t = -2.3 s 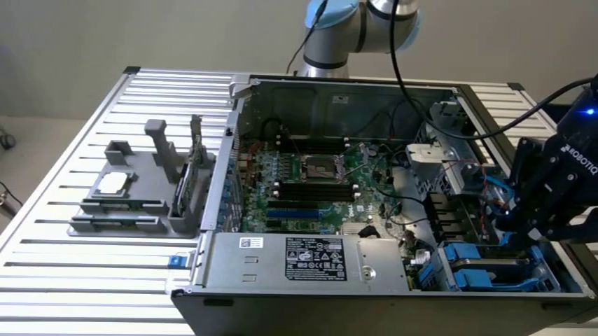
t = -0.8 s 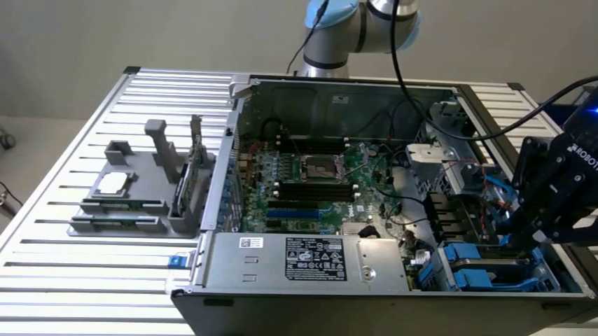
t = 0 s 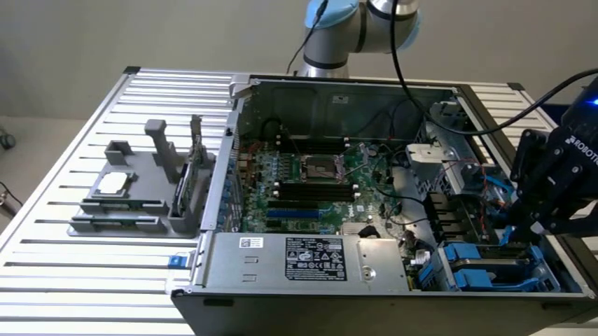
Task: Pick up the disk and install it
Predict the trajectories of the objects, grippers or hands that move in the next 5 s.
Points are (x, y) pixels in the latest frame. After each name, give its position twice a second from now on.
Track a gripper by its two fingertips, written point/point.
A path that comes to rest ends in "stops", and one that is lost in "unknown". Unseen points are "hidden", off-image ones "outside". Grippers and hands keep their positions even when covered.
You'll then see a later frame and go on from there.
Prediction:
gripper: (511, 243)/(502, 228) (506, 243)/(497, 228) (498, 243)/(490, 228) (487, 243)/(479, 228) (474, 243)/(467, 228) (474, 243)/(467, 228) (474, 243)/(467, 228) (474, 243)/(467, 228) (475, 235)/(468, 220) (478, 220)/(471, 206) (482, 215)/(474, 201)

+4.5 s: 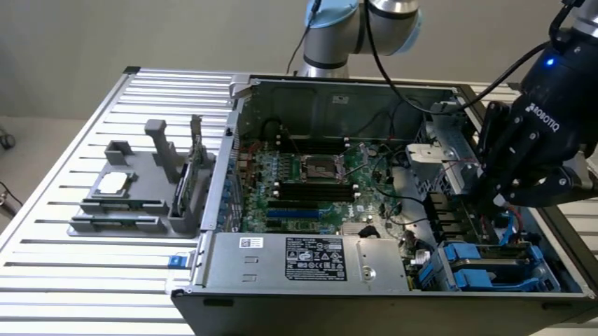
gripper: (478, 220)/(471, 206) (482, 215)/(474, 201) (486, 216)/(478, 202) (491, 220)/(483, 206) (492, 221)/(484, 207) (495, 220)/(487, 206) (496, 221)/(487, 207) (496, 222)/(487, 208) stops

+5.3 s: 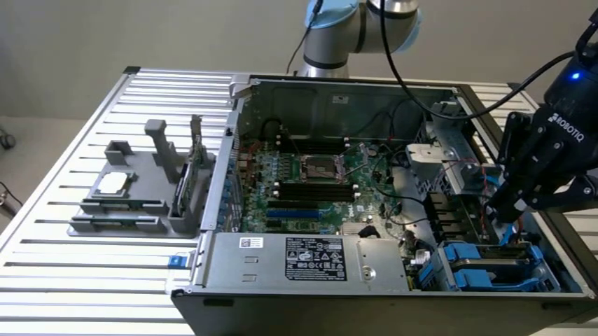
gripper: (498, 225)/(490, 211) (495, 222)/(492, 218) (494, 227)/(491, 222) (488, 228)/(485, 224) (487, 231)/(485, 226) (488, 235)/(485, 230) (488, 240)/(486, 235) stops

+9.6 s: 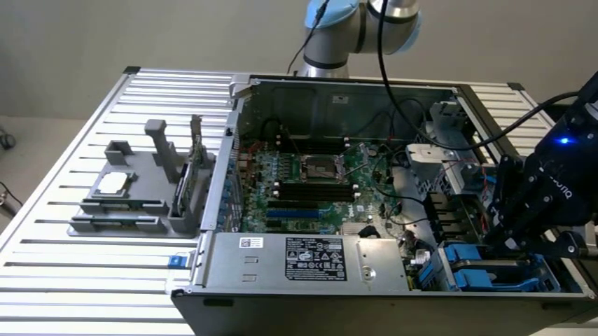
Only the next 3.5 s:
gripper: (489, 254)/(487, 249) (492, 255)/(487, 244) (499, 251)/(493, 240) (489, 253)/(484, 241) (477, 251)/(471, 240) (470, 245)/(468, 240) stops

